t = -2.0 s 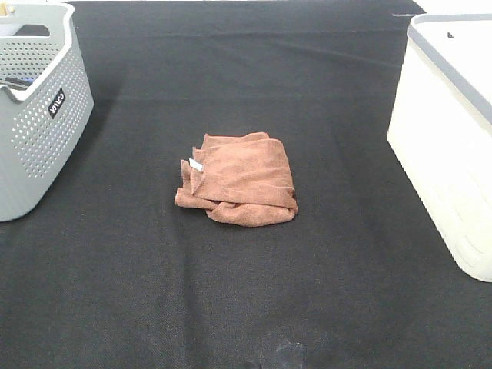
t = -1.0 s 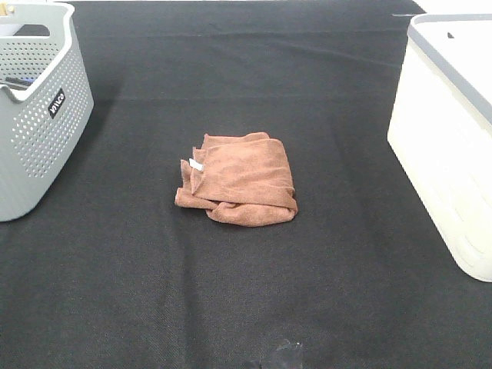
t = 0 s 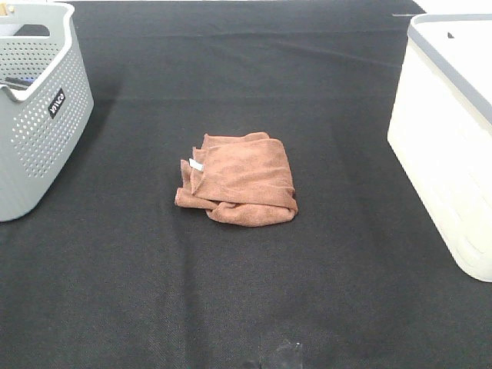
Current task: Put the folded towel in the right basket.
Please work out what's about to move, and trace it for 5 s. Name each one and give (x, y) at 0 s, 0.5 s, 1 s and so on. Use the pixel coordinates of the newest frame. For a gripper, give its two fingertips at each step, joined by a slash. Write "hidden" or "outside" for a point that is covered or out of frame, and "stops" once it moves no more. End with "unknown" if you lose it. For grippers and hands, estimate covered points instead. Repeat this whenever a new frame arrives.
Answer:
folded brown towel: (239, 180) (239, 180) (239, 180) (239, 180) (239, 180) (239, 180) (239, 180) (239, 180) (239, 180) (229, 184) (216, 190)
black robot gripper: outside outside outside outside outside outside (278, 91)/(344, 114) (264, 138)/(323, 156) (258, 163)/(311, 176) (240, 174)/(281, 183) (218, 183)/(245, 188)

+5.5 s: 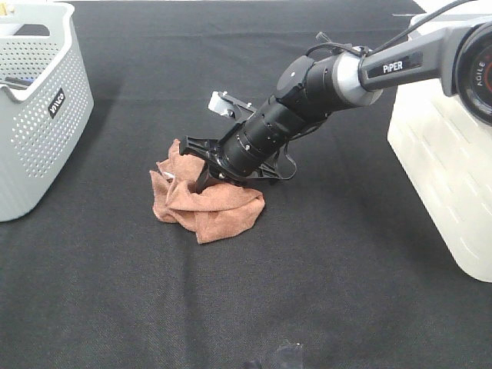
folded brown towel: (204, 195) (235, 111) (401, 5) hidden hidden hidden hidden hidden hidden hidden hidden
black robot gripper: (198, 191)/(211, 192) (224, 97)/(238, 101) outside outside outside outside outside outside outside outside outside

